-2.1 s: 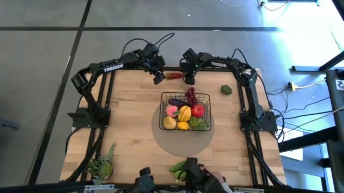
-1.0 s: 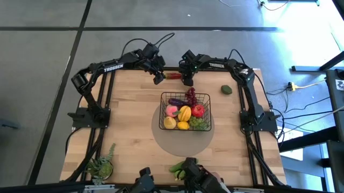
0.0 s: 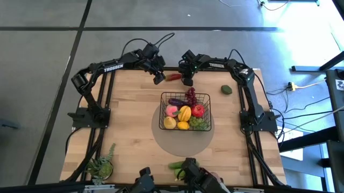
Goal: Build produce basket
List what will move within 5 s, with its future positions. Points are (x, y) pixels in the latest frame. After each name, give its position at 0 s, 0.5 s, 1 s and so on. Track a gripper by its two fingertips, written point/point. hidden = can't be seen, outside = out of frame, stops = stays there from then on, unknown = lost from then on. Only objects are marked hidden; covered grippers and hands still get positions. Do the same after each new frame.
red chili peppers: (175, 77) (174, 76) (173, 72) (172, 65) (171, 67) (167, 81) (167, 101) (171, 107) (174, 113) stops
robot's left gripper: (164, 71)/(166, 77) (164, 71)/(166, 77) (164, 71)/(166, 77) (159, 70)/(162, 76) (148, 68)/(150, 76) (143, 71)/(145, 79) (147, 77)/(147, 86) stops
robot's right gripper: (182, 78)/(182, 76) (183, 78)/(183, 77) (182, 74)/(182, 74) (181, 68)/(181, 68) (182, 69)/(182, 69) (180, 86)/(180, 86) (180, 108)/(180, 108) (182, 117)/(182, 117) (183, 121)/(183, 121) stops

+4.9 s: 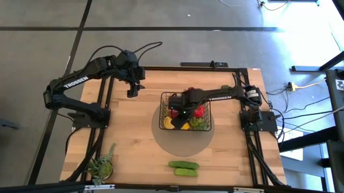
robot's left gripper: (145, 79)/(145, 87) (145, 79)/(145, 87) (145, 78)/(145, 86) (144, 74)/(145, 83) (148, 73)/(150, 81) (148, 72)/(150, 80) (148, 72)/(150, 80) (149, 72)/(150, 80) (148, 72)/(150, 80) (154, 76)/(153, 84) (157, 75)/(156, 83)
robot's right gripper: (182, 123)/(184, 121) (186, 111)/(188, 109) (202, 108)/(204, 106) (212, 92)/(214, 91) (225, 86)/(228, 85) (224, 85)/(226, 84) (222, 84)/(227, 82) (223, 89)/(228, 85) stops

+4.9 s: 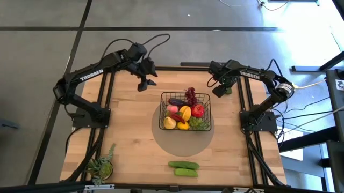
dark green avocado: (226, 90) (226, 90) (226, 90) (226, 90) (226, 90) (226, 90) (226, 91) (224, 92) (224, 90) (219, 83) (211, 86)
robot's right gripper: (224, 91)/(229, 86) (224, 91)/(229, 86) (224, 91)/(229, 87) (222, 92)/(227, 88) (222, 92)/(230, 85) (222, 93)/(230, 85) (221, 95)/(229, 88) (219, 93)/(223, 90) (221, 92)/(225, 89) (216, 84)/(221, 81) (200, 90)/(204, 87)

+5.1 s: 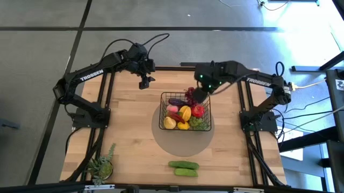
dark green avocado: (210, 87) (203, 102) (197, 109) (196, 111) (192, 117) (190, 119) stops
robot's left gripper: (155, 71)/(155, 79) (155, 71)/(155, 79) (155, 71)/(155, 79) (155, 71)/(155, 79) (156, 73)/(156, 81) (156, 73)/(156, 81) (156, 73)/(156, 81) (155, 75)/(155, 83) (155, 78)/(154, 86) (156, 84)/(153, 92) (155, 86)/(151, 94)
robot's right gripper: (197, 95)/(201, 91) (189, 109)/(193, 105) (185, 116)/(189, 113) (185, 117)/(189, 114) (184, 120)/(187, 117) (181, 123)/(184, 119) (180, 123)/(185, 117) (182, 120)/(187, 114) (186, 140)/(187, 133) (191, 154)/(191, 145) (194, 168)/(193, 158)

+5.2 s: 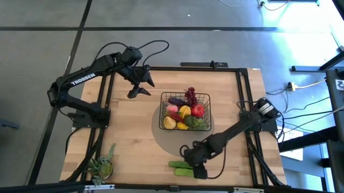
dark green cucumber: (183, 165) (183, 165) (182, 164) (179, 161) (175, 159) (173, 145) (176, 117) (177, 107) stops
robot's right gripper: (194, 170)/(193, 161) (193, 169)/(194, 159) (192, 165)/(193, 159) (188, 162)/(189, 158) (186, 159)/(187, 155) (180, 153)/(182, 149) (185, 124)/(188, 121) (188, 112)/(190, 109) (182, 113)/(186, 109) (182, 118)/(186, 113) (181, 118)/(185, 112)

